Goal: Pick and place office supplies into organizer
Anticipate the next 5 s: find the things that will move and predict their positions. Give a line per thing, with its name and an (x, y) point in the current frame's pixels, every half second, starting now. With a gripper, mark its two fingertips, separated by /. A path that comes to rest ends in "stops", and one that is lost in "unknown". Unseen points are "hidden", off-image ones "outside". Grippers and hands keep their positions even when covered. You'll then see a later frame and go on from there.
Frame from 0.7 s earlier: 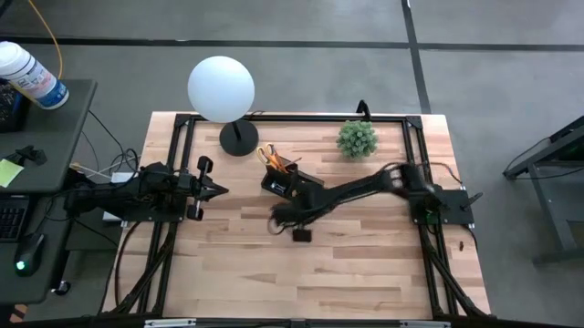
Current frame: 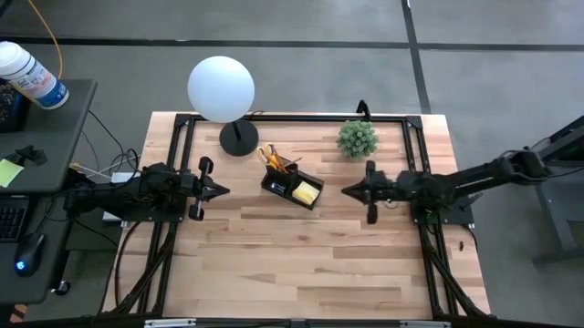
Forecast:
robot's right gripper: (339, 192)/(339, 192) (354, 189)/(354, 189) (362, 186)/(362, 186) (367, 186)/(367, 186) stops

